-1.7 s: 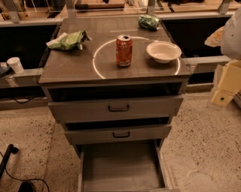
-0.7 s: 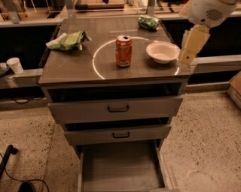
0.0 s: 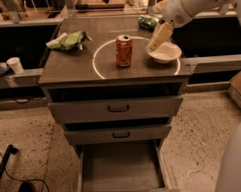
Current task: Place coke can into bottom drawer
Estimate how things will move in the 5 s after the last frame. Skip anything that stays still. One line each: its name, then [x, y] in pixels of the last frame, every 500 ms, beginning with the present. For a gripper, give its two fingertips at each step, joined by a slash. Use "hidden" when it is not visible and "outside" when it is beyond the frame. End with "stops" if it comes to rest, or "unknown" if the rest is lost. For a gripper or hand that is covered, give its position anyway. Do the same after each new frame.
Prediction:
red coke can: [124, 51] [124, 51] [124, 51] [124, 51] [124, 51] [123, 50] [123, 49] [115, 55] [115, 63] [117, 80] [118, 90]
robot gripper with yellow fingers: [148, 50]/[153, 8] [131, 57]/[139, 22] [125, 60]/[134, 28] [122, 60]/[131, 30] [117, 58]/[124, 33] [116, 55]/[122, 35] [115, 52]/[120, 37] [109, 60]/[112, 39] [109, 72]/[112, 47] [111, 89]/[112, 65] [113, 98]/[113, 75]

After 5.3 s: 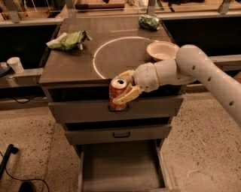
red coke can: [118, 94] [134, 117] [149, 140] [149, 142] [150, 149] [152, 153] [152, 156] [148, 161] [141, 166] stops
robot gripper with yellow fingers: [113, 102]/[114, 79] [128, 124]/[130, 103] [143, 147]/[145, 126] [143, 149]/[146, 129] [143, 158]/[146, 140] [145, 162]/[148, 144] [145, 165]/[148, 148] [142, 168]/[145, 153] [135, 172]/[137, 158] stops

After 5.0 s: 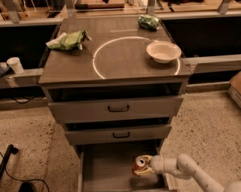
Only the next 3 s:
red coke can: [140, 166] [144, 163] [146, 161] [147, 163] [147, 163] [147, 161] [146, 160]
robot gripper with yellow fingers: [134, 172]/[137, 158] [139, 169]/[141, 156] [141, 167]/[142, 155] [142, 169]/[144, 156] [142, 169]/[144, 156] [142, 167]/[144, 154] [142, 167]/[144, 152]

